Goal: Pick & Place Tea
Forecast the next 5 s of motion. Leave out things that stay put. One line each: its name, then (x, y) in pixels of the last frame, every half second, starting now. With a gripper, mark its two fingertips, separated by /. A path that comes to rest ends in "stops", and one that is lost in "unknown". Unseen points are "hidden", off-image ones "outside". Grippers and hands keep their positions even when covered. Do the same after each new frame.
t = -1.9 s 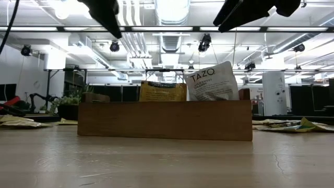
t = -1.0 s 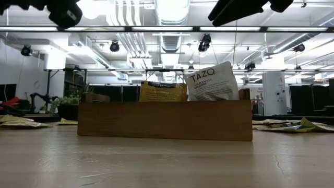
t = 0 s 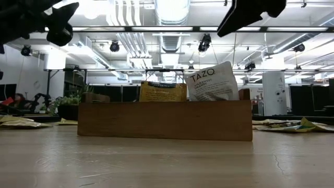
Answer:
robot's left gripper: (79, 4)/outside (81, 18)/(72, 10) (81, 41)/(73, 36) (80, 50)/(71, 45) stops
robot's right gripper: (218, 37)/(218, 33) (230, 57)/(235, 53) (238, 73)/(245, 68) (241, 86)/(248, 84) (241, 103)/(249, 105) (255, 115)/(264, 117) (255, 116)/(265, 119) (255, 120)/(265, 123) (258, 122)/(267, 125) (263, 124)/(266, 124) (263, 120)/(263, 120)

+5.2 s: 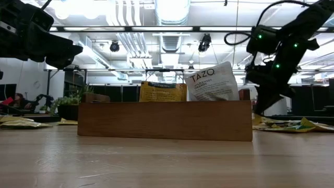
orange and gold tea packet: (255, 121) (250, 111) (255, 123) stops
robot's right gripper: (256, 114)/(256, 114) (243, 91)/(243, 91) (240, 78)/(240, 78) (247, 85)/(248, 84) (248, 111)/(254, 112) (261, 124)/(266, 123) (262, 123)/(264, 123) (255, 117)/(255, 117) (253, 115)/(254, 115) (256, 119)/(260, 119) (260, 126)/(265, 125)

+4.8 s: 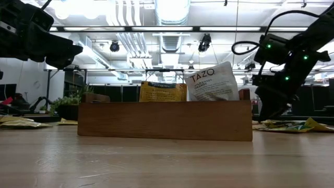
orange and gold tea packet: (255, 123) (252, 118) (249, 112) (245, 97) (241, 66) (258, 70) (267, 43) (270, 5) hidden hidden (237, 3)
robot's right gripper: (260, 124)/(265, 124) (263, 126)/(266, 125) (255, 120)/(255, 120) (243, 98)/(243, 98) (242, 71)/(242, 71) (258, 72)/(258, 72) (266, 42)/(266, 42) (262, 11)/(262, 11) outside outside (236, 16)/(236, 16)

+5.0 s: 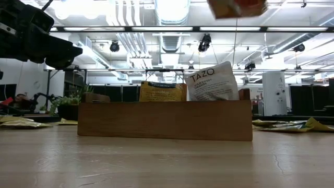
orange and gold tea packet: (237, 3) (178, 63) (163, 71) (160, 78) (164, 91) (164, 91) (164, 97) (166, 103) (165, 102) (164, 100) (163, 99)
robot's right gripper: (236, 16)/(236, 16) (199, 63)/(199, 63) (177, 69)/(177, 69) (170, 71)/(170, 71) (181, 90)/(181, 90) (172, 81)/(173, 81) (177, 91)/(177, 91) (177, 98)/(177, 98) (172, 88)/(176, 85) (161, 69)/(172, 65) (143, 71)/(143, 71)

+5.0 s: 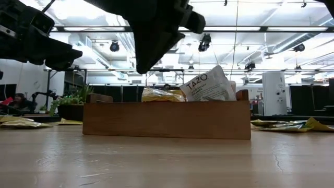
orange and gold tea packet: (163, 99) (163, 99) (165, 109) (158, 115) (158, 114) (158, 114) (158, 114) hidden hidden hidden hidden
wooden tea box: (167, 117) (167, 117) (168, 117) (158, 118) (158, 118) (158, 118) (158, 118) (152, 118) (146, 118) (142, 118) (142, 118)
white Tazo tea packet: (209, 95) (209, 95) (209, 95) (204, 92) (204, 92) (204, 92) (204, 92) (201, 90) (199, 89) stops
yellow tea packet: (164, 106) (164, 106) (165, 105) (157, 104) (156, 103) (156, 103) (156, 103) (151, 103) (146, 103) (142, 103) (142, 103)
robot's right gripper: (143, 71)/(143, 71) (150, 85)/(150, 85) (160, 105)/(160, 105) (148, 104)/(148, 104) (142, 65)/(142, 65) (164, 74)/(164, 74) (159, 81)/(159, 81) (157, 123)/(157, 123) (134, 97)/(134, 97) (134, 78)/(134, 78) (112, 40)/(113, 40)

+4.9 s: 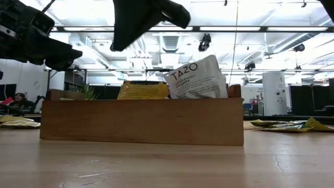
robot's left gripper: (79, 55)/(70, 49) (79, 55)/(70, 49) (79, 55)/(70, 49) (79, 55)/(70, 50) (79, 56)/(70, 51) (78, 62)/(69, 58) (77, 65)/(69, 61) stops
robot's right gripper: (119, 47)/(119, 47) (114, 37)/(114, 37) (153, 40)/(153, 40) (170, 19)/(170, 19) (193, 7)/(193, 7) (192, 20)/(192, 20) (201, 53)/(201, 53) (211, 72)/(211, 73) (211, 109)/(206, 108) (204, 126)/(203, 125) (192, 84)/(192, 84)

